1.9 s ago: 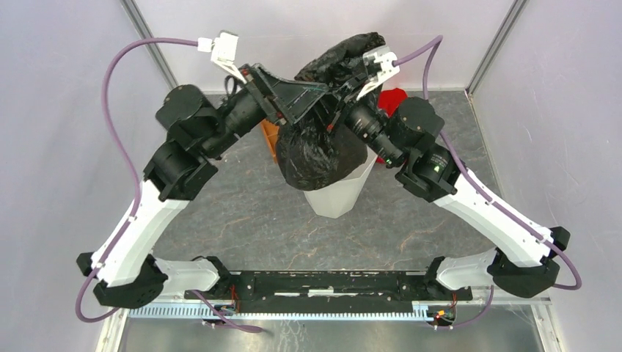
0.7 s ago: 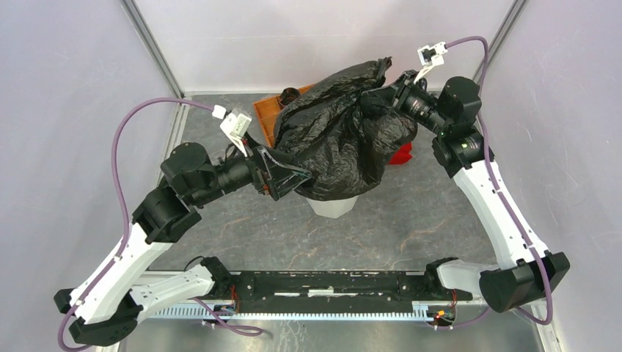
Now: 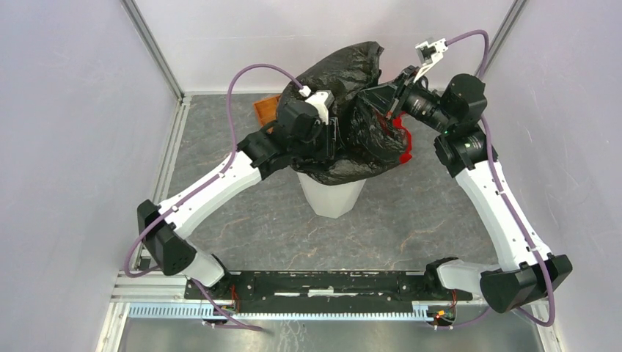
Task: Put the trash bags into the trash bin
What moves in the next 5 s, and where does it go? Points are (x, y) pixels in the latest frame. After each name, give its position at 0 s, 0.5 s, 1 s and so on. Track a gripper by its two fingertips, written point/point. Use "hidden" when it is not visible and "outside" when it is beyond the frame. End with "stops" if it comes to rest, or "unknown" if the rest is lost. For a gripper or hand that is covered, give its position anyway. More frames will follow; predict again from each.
black trash bag: (344, 119) (339, 126) (334, 126) (336, 128) (341, 136) (339, 132) (343, 131) (345, 130) (340, 125) (337, 129) (337, 132)
robot's left gripper: (336, 149)/(346, 151) (325, 145)/(348, 150) (266, 120)/(296, 120) (297, 110)/(304, 110) (341, 147)/(341, 147) (320, 147)/(339, 151) (311, 144)/(332, 157) (340, 163)/(350, 169) (335, 150)/(335, 150) (318, 149)/(340, 154) (296, 140)/(319, 144)
robot's right gripper: (360, 91)/(360, 91) (347, 111)/(347, 111) (350, 111)/(350, 111) (349, 113)/(349, 113) (341, 114)/(341, 114) (342, 109)/(342, 109) (344, 107)/(344, 107) (343, 106)/(343, 106) (342, 106)/(342, 106) (339, 117)/(339, 117) (339, 120)/(339, 120)

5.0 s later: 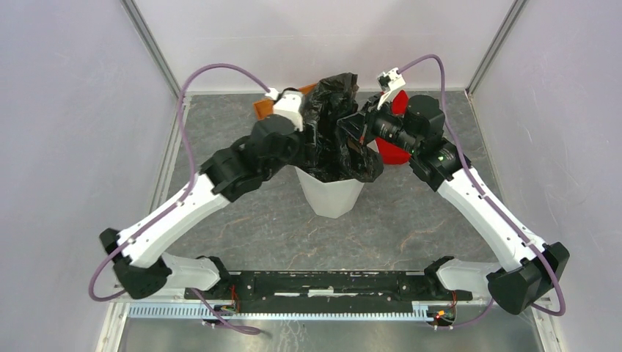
black trash bag: (337, 132) (340, 139) (339, 145) (336, 149) (338, 147) (338, 147) (337, 148) (337, 153) (334, 150) stops
robot's left gripper: (299, 142)/(320, 145) (324, 154)/(332, 157) (282, 133)/(313, 139) (283, 137)/(314, 143) (302, 133)/(327, 137) (312, 120)/(334, 121) (295, 82)/(311, 79) (335, 133)/(337, 133) (310, 119)/(330, 119) (283, 116)/(308, 117) (313, 128)/(326, 127)
robot's right gripper: (339, 121)/(339, 121) (337, 126)/(337, 126) (330, 143)/(330, 143) (321, 154)/(321, 154) (325, 140)/(325, 140) (327, 147)/(327, 147) (329, 147)/(329, 147) (329, 145)/(329, 145) (320, 142)/(320, 142) (322, 145)/(322, 145) (321, 132)/(321, 132)

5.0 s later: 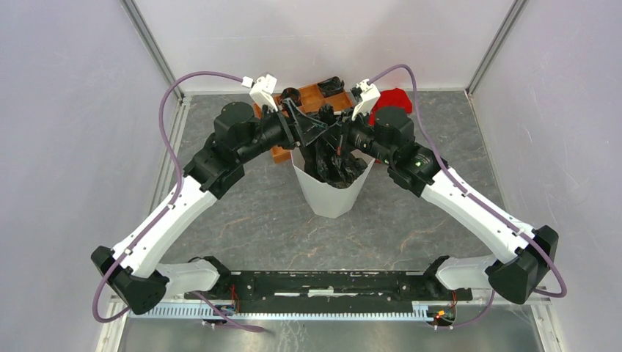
robot's left gripper: (315, 127)/(327, 126) (327, 120)/(331, 119) (318, 116)/(318, 116) (311, 115)/(311, 115) (308, 114)/(308, 114) (307, 115)/(307, 115) (304, 112)/(304, 112) (287, 113)/(289, 112) (266, 141)/(283, 134) (293, 161)/(304, 159) (292, 149)/(292, 149)
robot's right gripper: (320, 132)/(320, 132) (321, 136)/(321, 136) (325, 141)/(345, 129) (333, 137)/(359, 120) (353, 135)/(383, 129) (362, 126)/(393, 122) (367, 131)/(400, 129) (375, 137)/(375, 137) stops

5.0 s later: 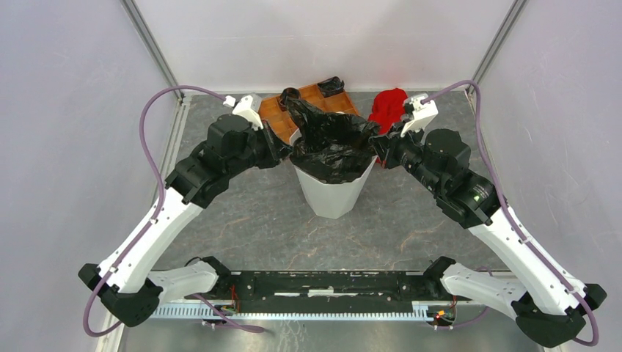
black trash bag: (331, 144) (326, 144) (328, 145) (328, 144) (328, 153) (329, 158) (328, 161) stops
robot's left gripper: (292, 148)/(292, 148) (280, 161)/(280, 161) (294, 144)/(294, 144) (286, 141)/(286, 141) (288, 179)/(288, 179) (289, 184)/(289, 184) (286, 193)/(290, 192) (257, 181)/(276, 177) (264, 165)/(280, 161) (266, 155)/(279, 151) (272, 152)/(280, 149)
robot's right gripper: (372, 137)/(372, 137) (374, 156)/(376, 155) (356, 139)/(356, 139) (373, 139)/(373, 139) (375, 169)/(379, 167) (383, 173)/(385, 172) (379, 186)/(394, 180) (382, 178)/(410, 159) (325, 163)/(343, 134) (315, 160)/(333, 130) (321, 148)/(335, 129)

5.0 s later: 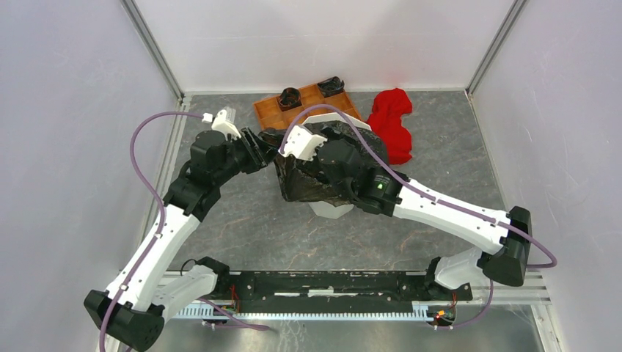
black trash bag: (329, 163) (329, 162) (332, 157) (334, 151) (333, 150) (335, 154) (335, 158) (334, 159) (335, 159) (336, 159) (332, 163)
robot's left gripper: (272, 152)/(280, 149) (274, 151)/(283, 148) (277, 144)/(282, 142) (282, 135)/(287, 133) (281, 128)/(282, 127) (286, 136)/(286, 136) (285, 150)/(285, 150) (285, 153)/(285, 153) (286, 155)/(286, 155) (286, 156)/(286, 156) (282, 164)/(282, 164)
robot's right gripper: (321, 147)/(335, 129) (332, 132)/(351, 115) (348, 110)/(348, 110) (356, 105)/(356, 104) (355, 106)/(360, 102) (355, 117)/(360, 114) (364, 125)/(383, 119) (383, 119)/(410, 108) (380, 149)/(389, 143) (386, 157)/(387, 157) (380, 172)/(393, 169)

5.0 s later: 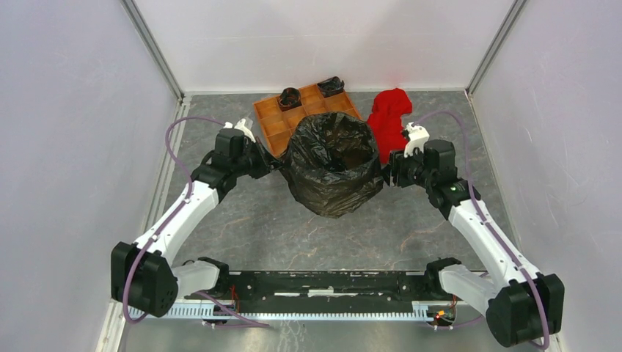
robot's right gripper: (380, 172)/(392, 169) (386, 172)/(408, 163) (364, 198)/(370, 196) (392, 172)/(414, 169) (334, 138)/(352, 121) (315, 166)/(322, 159) (311, 178)/(320, 168) (316, 151)/(336, 134) (323, 162)/(331, 154) (314, 175)/(323, 167) (313, 178)/(324, 169)

